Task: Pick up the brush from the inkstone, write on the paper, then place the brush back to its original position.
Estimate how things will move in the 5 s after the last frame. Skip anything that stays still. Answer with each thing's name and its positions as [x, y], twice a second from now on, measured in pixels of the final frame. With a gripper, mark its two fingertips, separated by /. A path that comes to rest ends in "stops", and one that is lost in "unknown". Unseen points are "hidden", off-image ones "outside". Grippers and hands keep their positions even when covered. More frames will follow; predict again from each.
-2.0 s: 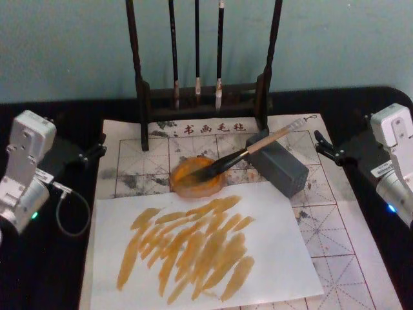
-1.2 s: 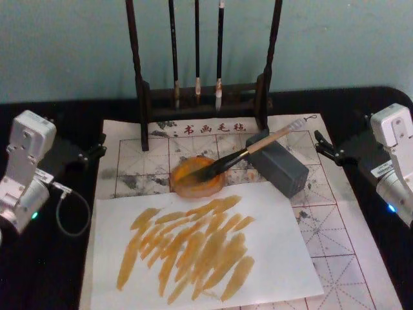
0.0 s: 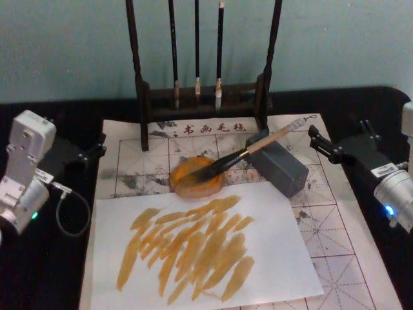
robot's right gripper: [313, 126]/[349, 115] [307, 124]/[333, 127] [300, 122]/[317, 135] [292, 114]/[306, 128] [288, 112]/[301, 127] [285, 111]/[297, 127] [286, 111]/[297, 126] [286, 111]/[297, 126] [286, 111]/[297, 127] [287, 113]/[295, 123] [291, 117]/[293, 121]

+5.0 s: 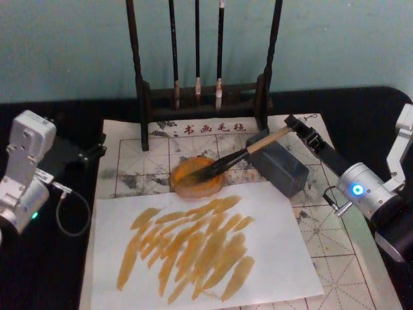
large calligraphy brush with wooden handle: [241, 154] [241, 154] [243, 150] [246, 147] [256, 150] [265, 153] [275, 159] [285, 167] [282, 176] [273, 173] [260, 166]
robot's right gripper: [291, 117]/[293, 121] [291, 118]/[293, 121] [291, 114]/[293, 118] [295, 108]/[296, 112] [306, 104]/[308, 108] [318, 107]/[320, 111] [331, 110]/[333, 113] [333, 116]/[335, 118] [328, 125]/[329, 126] [318, 119]/[319, 122] [305, 112]/[306, 114]

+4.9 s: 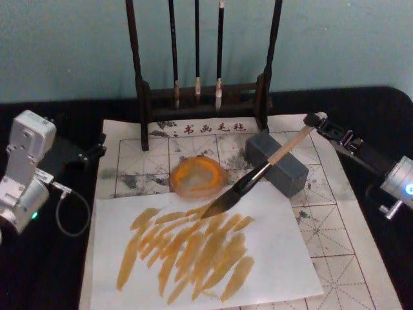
large calligraphy brush with wooden handle: [263, 167] [251, 161] [236, 158] [221, 158] [211, 162] [205, 164] [202, 163] [202, 164] [207, 163] [214, 162] [220, 160]
robot's right gripper: [309, 115]/[310, 117] [297, 108]/[297, 110] [279, 106]/[280, 108] [260, 103]/[262, 104] [248, 107]/[250, 107] [238, 109]/[240, 108] [233, 109]/[237, 107] [233, 112]/[237, 109] [238, 109]/[242, 106] [248, 107]/[251, 104] [253, 109]/[257, 106]

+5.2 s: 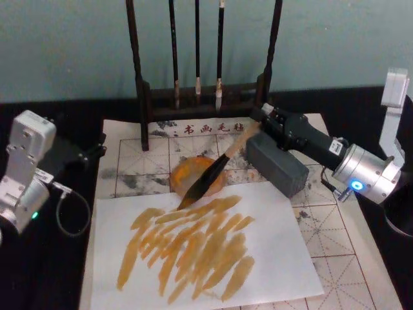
large calligraphy brush with wooden handle: [223, 160] [231, 154] [232, 145] [226, 143] [228, 140] [233, 139] [236, 141] [239, 144] [241, 146] [244, 147] [245, 148]
robot's right gripper: [256, 108]/[260, 104] [262, 105]/[265, 102] [270, 90]/[273, 88] [262, 91]/[266, 90] [266, 89]/[270, 89] [280, 89]/[284, 90] [283, 94]/[287, 95] [283, 97]/[287, 99] [287, 103]/[291, 105] [293, 108]/[297, 111] [294, 113]/[297, 115]

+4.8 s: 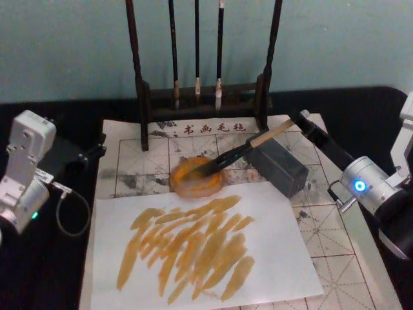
robot's right gripper: [294, 111]/[297, 114] [294, 114]/[297, 117] [294, 115]/[298, 118] [294, 115]/[298, 118] [291, 115]/[298, 120] [287, 111]/[302, 122] [287, 110]/[304, 123] [294, 123]/[316, 127] [309, 142]/[338, 136] [313, 147]/[345, 137] [313, 146]/[345, 137]

